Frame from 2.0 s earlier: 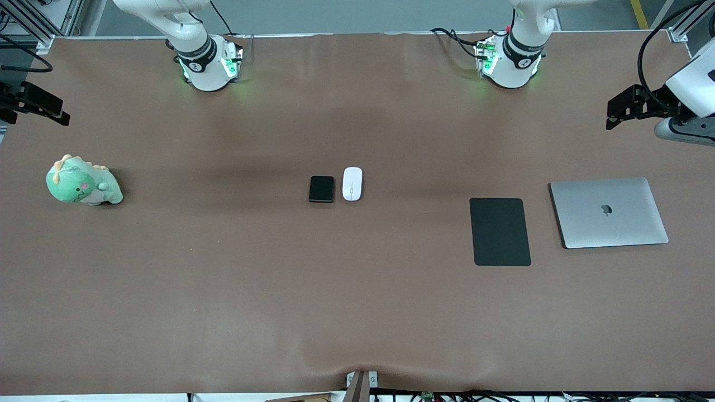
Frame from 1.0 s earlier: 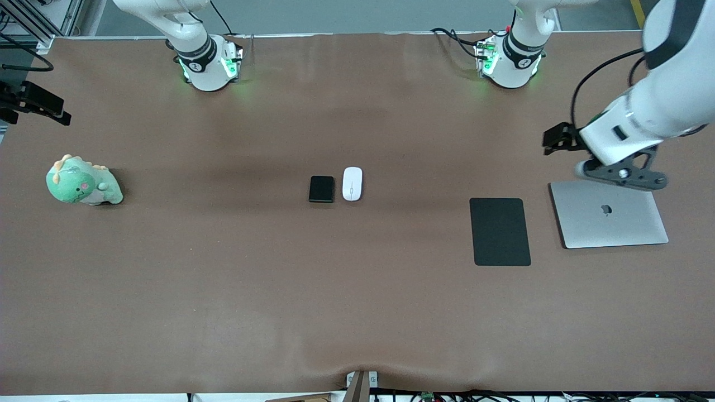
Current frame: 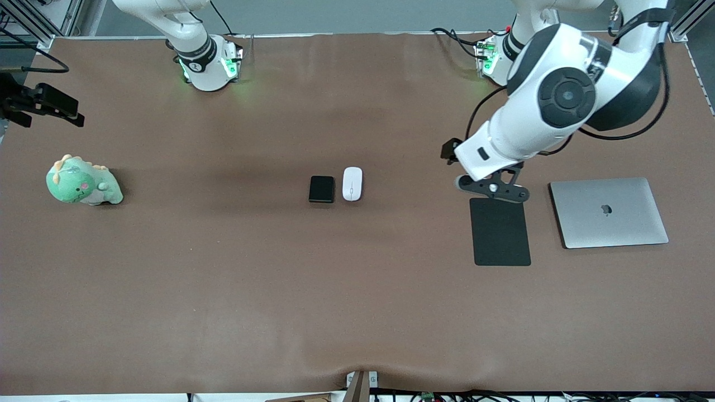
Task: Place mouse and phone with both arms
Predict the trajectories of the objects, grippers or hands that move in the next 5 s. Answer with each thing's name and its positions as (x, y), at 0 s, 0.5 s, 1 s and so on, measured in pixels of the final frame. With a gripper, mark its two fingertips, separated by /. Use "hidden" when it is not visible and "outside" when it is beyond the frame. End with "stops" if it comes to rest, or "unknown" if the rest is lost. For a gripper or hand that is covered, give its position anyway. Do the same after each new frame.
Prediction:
robot's left gripper: (449, 161)/(488, 170) (435, 159)/(475, 168) (429, 171)/(467, 179) (398, 186)/(434, 195) (380, 181)/(416, 187) (350, 177)/(383, 181) (335, 175)/(364, 180) (341, 180)/(368, 184) (339, 180)/(366, 183) (345, 185)/(366, 186) (342, 188)/(360, 189)
robot's right gripper: (34, 123)/(83, 123) (39, 125)/(88, 123) (56, 135)/(103, 132) (55, 136)/(102, 134) (64, 151)/(110, 149) (84, 165)/(127, 163) (103, 172)/(144, 169) (120, 173)/(160, 168) (141, 177)/(178, 173) (171, 178)/(208, 177) (202, 180)/(238, 181)

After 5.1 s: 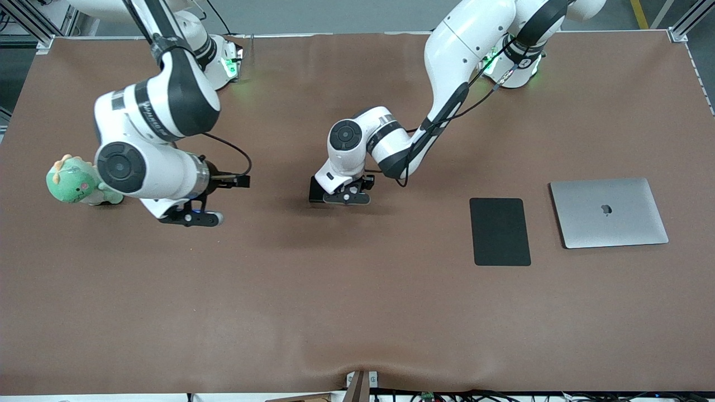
white computer mouse: hidden hidden hidden (354, 196) (364, 199) (378, 205) (396, 218) hidden hidden hidden hidden
robot's left gripper: (341, 189)/(359, 190) (340, 192)/(358, 193) (338, 194)/(357, 195) (344, 197)/(363, 197) (354, 200)/(374, 201) (364, 205)/(385, 205) (379, 216)/(401, 216) (394, 225)/(416, 225) (394, 224)/(415, 224) (405, 231)/(427, 231) (409, 233)/(430, 233)
robot's right gripper: (208, 180)/(244, 182) (237, 183)/(271, 185) (239, 184)/(272, 186) (244, 186)/(276, 188) (244, 186)/(276, 188) (262, 191)/(293, 193) (289, 195)/(318, 198) (302, 193)/(330, 196) (308, 191)/(336, 193) (312, 190)/(335, 192) (300, 192)/(323, 195)

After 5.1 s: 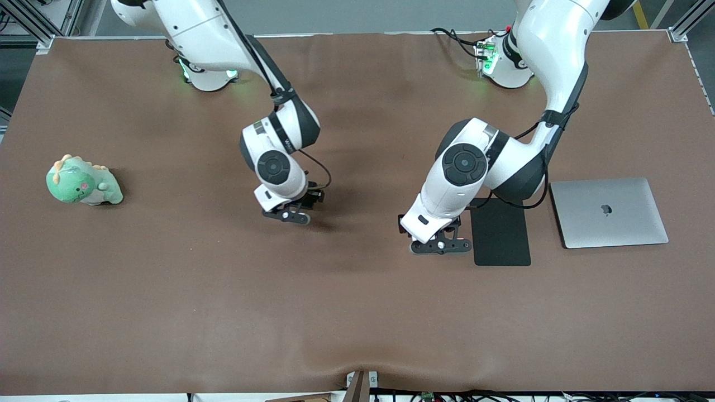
small black phone: (306, 194) (275, 199) (248, 201) (219, 198) (197, 198) (179, 196) (174, 192) stops
robot's left gripper: (410, 234)/(431, 234) (410, 235)/(432, 234) (441, 246)/(463, 244) (478, 239)/(499, 237) (489, 239)/(508, 238) (489, 238)/(508, 238) (488, 240)/(520, 241) (500, 237)/(537, 235) (526, 214)/(567, 209) (581, 164)/(627, 163) (585, 130)/(632, 133)
robot's right gripper: (292, 194)/(315, 198) (263, 198)/(287, 205) (234, 200)/(256, 207) (206, 197)/(228, 204) (186, 198)/(207, 203) (166, 197)/(187, 200) (162, 193)/(184, 195) (161, 191)/(183, 194) (149, 190)/(175, 193) (124, 199)/(154, 200) (121, 207)/(155, 206)

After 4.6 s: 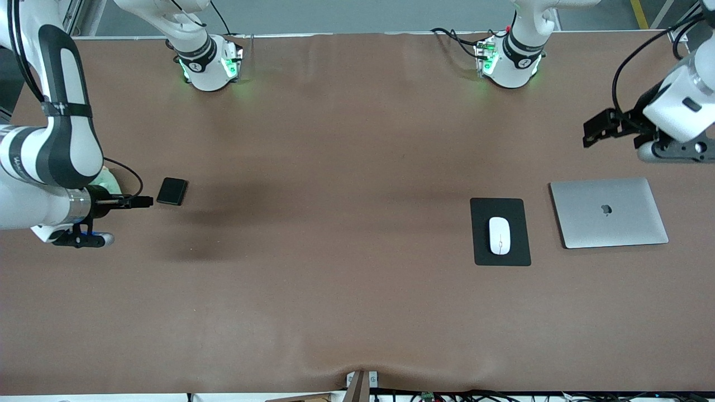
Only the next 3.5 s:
robot's left gripper: (586, 146)/(633, 147) (583, 130)/(631, 133) (591, 131)/(639, 133) (592, 137)/(639, 140) (591, 140)/(639, 144) stops
robot's right gripper: (120, 200)/(151, 201) (121, 209)/(154, 208) (80, 216)/(117, 216) (52, 187)/(93, 186) (19, 152)/(65, 151) (9, 119)/(58, 116) (21, 114)/(67, 111) (19, 117)/(65, 115)

